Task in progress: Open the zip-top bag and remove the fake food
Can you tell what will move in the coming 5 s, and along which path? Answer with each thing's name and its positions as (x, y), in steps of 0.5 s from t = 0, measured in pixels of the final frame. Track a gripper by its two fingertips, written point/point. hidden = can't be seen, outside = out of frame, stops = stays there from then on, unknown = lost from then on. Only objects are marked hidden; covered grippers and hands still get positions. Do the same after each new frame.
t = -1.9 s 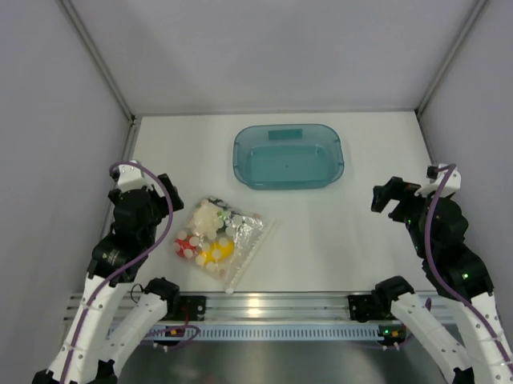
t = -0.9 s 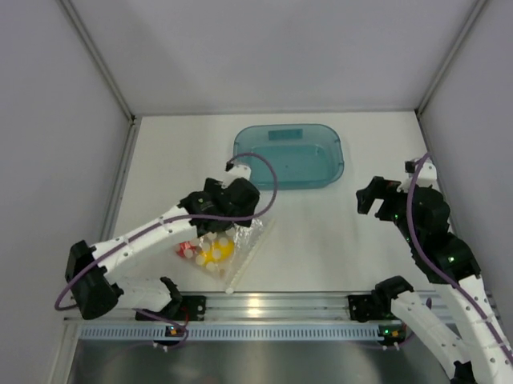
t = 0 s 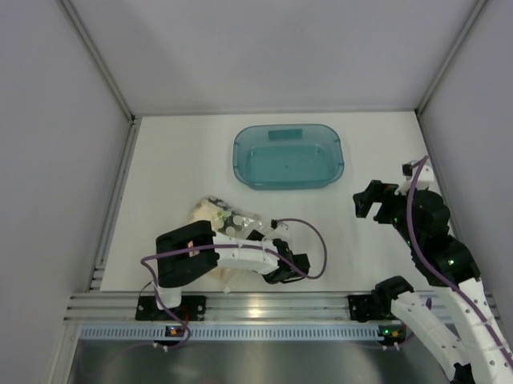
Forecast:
clear polka-dot zip-top bag: (222, 241) (228, 229) (238, 204) (241, 188) (232, 188) (224, 194) (226, 193) (227, 195) (228, 196) (229, 197) (240, 205)
yellow fake mango: hidden (220, 245) hidden hidden (245, 211) (253, 201) (254, 198) (254, 198) (255, 200) (256, 202) (262, 209)
red fake pepper: hidden (203, 248) hidden hidden (249, 220) (252, 214) (257, 210) (257, 212) (261, 214) (262, 217) (272, 225)
white and green fake cauliflower: (206, 219) (211, 215) hidden hidden hidden hidden hidden (243, 213) (244, 214) (244, 215) (249, 222)
dark fake grapes: (222, 210) (228, 204) hidden hidden (243, 168) hidden hidden hidden hidden hidden hidden
dark green fake vegetable: (227, 221) (234, 211) hidden hidden hidden hidden hidden hidden hidden hidden hidden
robot's left gripper: (236, 249)/(248, 255) (246, 229)/(246, 229) (247, 187)/(247, 187) (232, 172)/(232, 172) (223, 177)/(223, 177) (220, 175)/(220, 175) (220, 176)/(220, 176) (223, 178)/(223, 178) (225, 179)/(225, 179) (226, 178)/(226, 178) (223, 179)/(226, 172)
robot's right gripper: (355, 195)/(386, 196) (352, 197)/(382, 197) (332, 206)/(356, 200) (294, 227)/(306, 209) (271, 210)/(281, 194) (262, 201)/(271, 187) (265, 193)/(274, 179) (264, 192)/(270, 179) (266, 187)/(269, 180) (263, 186)/(263, 184) (261, 185)/(261, 184)

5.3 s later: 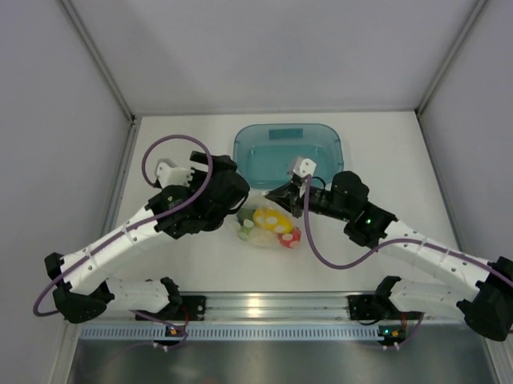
clear polka-dot zip-top bag: (261, 221) (269, 223) (268, 223) (268, 224) (269, 225) (269, 224) (270, 224) (281, 220) (302, 224) (308, 229) (308, 232)
yellow fake mango: (273, 221) (280, 222) (285, 221) (286, 221) (286, 221) (287, 220) (287, 219) (295, 218) (318, 225) (325, 230) (326, 232)
red fake pepper: (290, 238) (295, 240) (296, 238) (299, 237) (301, 237) (301, 237) (302, 238) (311, 236) (335, 245) (343, 249) (343, 250)
white and green fake cauliflower: (261, 236) (266, 238) (268, 236) (270, 236) (272, 237) (271, 237) (270, 238) (279, 234) (302, 240) (307, 245) (308, 248)
dark fake grapes: (243, 216) (246, 218) (247, 220) (249, 222) (251, 222) (251, 221) (251, 221) (262, 217) (281, 223) (286, 228) (287, 231)
dark green fake vegetable: (248, 215) (253, 214) (257, 217) (258, 219) (259, 220) (259, 219) (259, 218) (271, 211) (293, 216) (298, 221) (297, 224)
robot's left gripper: (214, 184)/(225, 157) (232, 173)/(260, 168) (280, 172)/(294, 199) (286, 186)/(288, 206) (289, 194)/(289, 206) (291, 196)/(292, 204) (292, 198)/(292, 201) (284, 191)/(284, 194) (265, 194)/(265, 196) (255, 198)/(256, 201) (250, 192)/(256, 203)
robot's right gripper: (265, 195)/(266, 194) (281, 199)/(282, 198) (290, 203)/(290, 202) (294, 205)/(294, 205) (292, 204)/(292, 204) (290, 202)/(290, 202) (291, 201)/(291, 200) (307, 195)/(307, 194) (332, 201)/(332, 200) (338, 206)/(338, 206) (336, 208)/(336, 208)

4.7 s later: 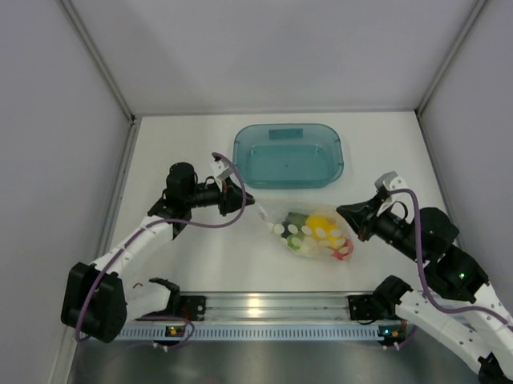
clear polka-dot zip-top bag: (307, 230) (308, 234) (309, 236) (296, 225) (280, 210) (275, 211) (282, 222) (289, 227) (290, 228) (280, 221) (277, 218)
yellow fake mango: (325, 230) (327, 234) (326, 235) (311, 221) (292, 202) (273, 200) (283, 211) (292, 215) (295, 217) (285, 210) (281, 207)
red fake pepper: (342, 249) (343, 251) (342, 253) (328, 233) (309, 207) (285, 203) (296, 219) hidden hidden (281, 194) hidden
white and green fake cauliflower: (306, 245) (309, 250) (309, 251) (300, 241) (289, 227) (282, 225) (288, 237) (290, 242) (290, 244) (282, 233) (279, 232)
dark fake grapes: (285, 228) (289, 234) (289, 235) (279, 231) (266, 226) (268, 240) (267, 245) (268, 252) (268, 254) (261, 247) (256, 246)
dark green fake vegetable: (297, 222) (297, 227) (297, 229) (285, 222) (269, 214) (265, 221) (273, 230) (278, 237) (277, 240) hidden hidden
robot's left gripper: (253, 198)/(254, 200) (264, 187)/(270, 202) (283, 193)/(289, 211) (291, 208)/(291, 208) (261, 192)/(261, 192) (270, 202)/(270, 202) (277, 201)/(277, 201) (289, 208)/(289, 208) (293, 209)/(293, 209) (261, 194)/(261, 194) (245, 190)/(245, 190)
robot's right gripper: (338, 206)/(338, 206) (331, 213)/(332, 212) (329, 215)/(330, 215) (328, 214)/(328, 214) (319, 199)/(323, 197) (289, 194)/(297, 192) (288, 201)/(298, 202) (302, 212)/(314, 213) (300, 218)/(308, 220) (314, 214)/(315, 214) (312, 210)/(312, 210)

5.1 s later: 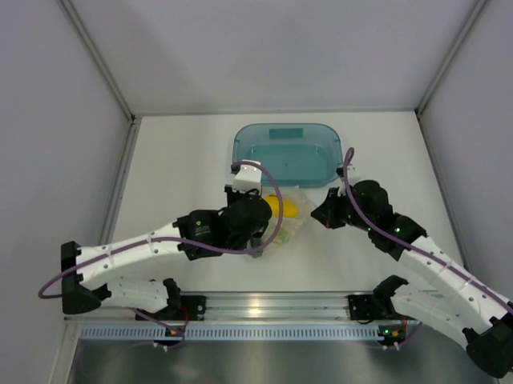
clear polka-dot zip-top bag: (277, 218) (283, 219) (284, 219) (280, 219) (275, 221) (275, 222) (271, 221) (270, 218) (268, 214) (265, 214) (264, 215)
yellow fake mango: (281, 207) (289, 212) (292, 214) (290, 212) (282, 208) (277, 206) (278, 205) (290, 196) (308, 155) (311, 159) (300, 161)
dark green fake vegetable: hidden hidden hidden hidden (265, 228) (265, 229) (262, 227) (260, 224) (256, 223) (252, 224) (251, 226)
robot's left gripper: (251, 191)/(251, 191) (278, 204)/(278, 204) (286, 203)/(286, 203) (280, 201)/(280, 201) (266, 198)/(266, 198) (260, 200)/(260, 200) (255, 198)/(255, 198) (251, 195)/(251, 195) (244, 197)/(244, 197) (244, 201)/(244, 201) (245, 203)/(245, 203)
robot's right gripper: (313, 212)/(313, 212) (322, 216)/(326, 215) (306, 208)/(311, 204) (281, 205)/(288, 199) (270, 210)/(283, 196) (268, 209)/(278, 198) (269, 206)/(280, 194) (277, 197)/(290, 184) (303, 140)/(320, 137) (303, 150)/(318, 148) (296, 150)/(321, 149)

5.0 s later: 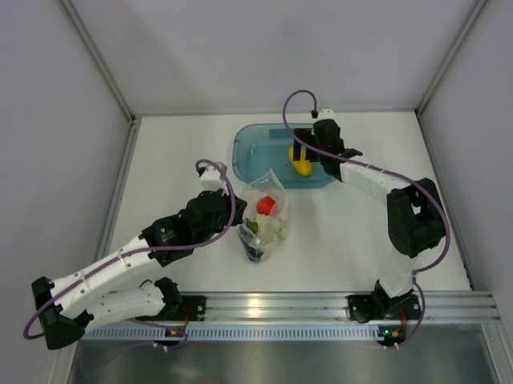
clear polka-dot zip-top bag: (264, 215) (264, 216) (263, 219) (263, 221) (262, 222) (261, 224) (260, 226) (257, 228) (254, 227) (253, 226) (253, 232)
yellow fake mango: (300, 161) (281, 167) (271, 169) stops
white and green fake cauliflower: (269, 230) (269, 230) (268, 233) (268, 235) (268, 237) (268, 240) (268, 243) (265, 245) (262, 245) (262, 243) (263, 248)
dark fake grapes: (252, 248) (251, 248) (247, 247) (245, 247) (245, 247) (245, 247) (244, 248) (241, 250) (237, 247) (235, 245) (236, 251)
robot's right gripper: (295, 150)/(321, 149) (280, 162)/(292, 160) (256, 197)/(265, 192) (263, 200)/(272, 195) (265, 201)/(276, 195) (246, 221)/(259, 215) (240, 229)/(255, 223) (234, 230)/(249, 226) (233, 225)/(244, 222) (228, 223)/(246, 220) (228, 233)/(243, 229)

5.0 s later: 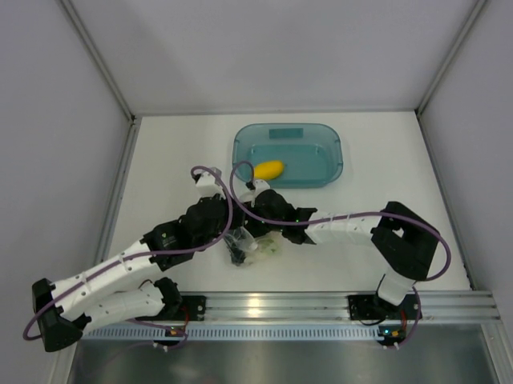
clear polka-dot zip-top bag: (253, 232) (256, 237) (259, 234) (281, 226) (287, 225) (282, 230) (278, 235) stops
red fake pepper: hidden hidden hidden (277, 213) hidden hidden hidden hidden hidden hidden (295, 229)
white and green fake cauliflower: (263, 248) (267, 254) (269, 249) (292, 236) (299, 238) (294, 245) (287, 255) stops
dark fake grapes: (236, 252) (235, 258) (239, 253) (269, 248) (280, 248) (273, 254) (270, 263) (268, 264) (269, 265) (269, 256) (269, 228)
robot's left gripper: (245, 206)/(245, 206) (252, 212)/(252, 212) (249, 210)/(249, 210) (256, 210)/(256, 210) (259, 213)/(259, 213) (254, 209)/(254, 209) (252, 210)/(252, 210) stops
robot's right gripper: (228, 233)/(243, 229) (230, 239)/(244, 237) (248, 226)/(261, 224) (286, 208)/(301, 205) (273, 221)/(287, 215) (268, 234)/(279, 228) (256, 246)/(271, 238) (256, 244)/(266, 239) (260, 239)/(263, 237) (259, 229)/(262, 228) (263, 213)/(266, 211)

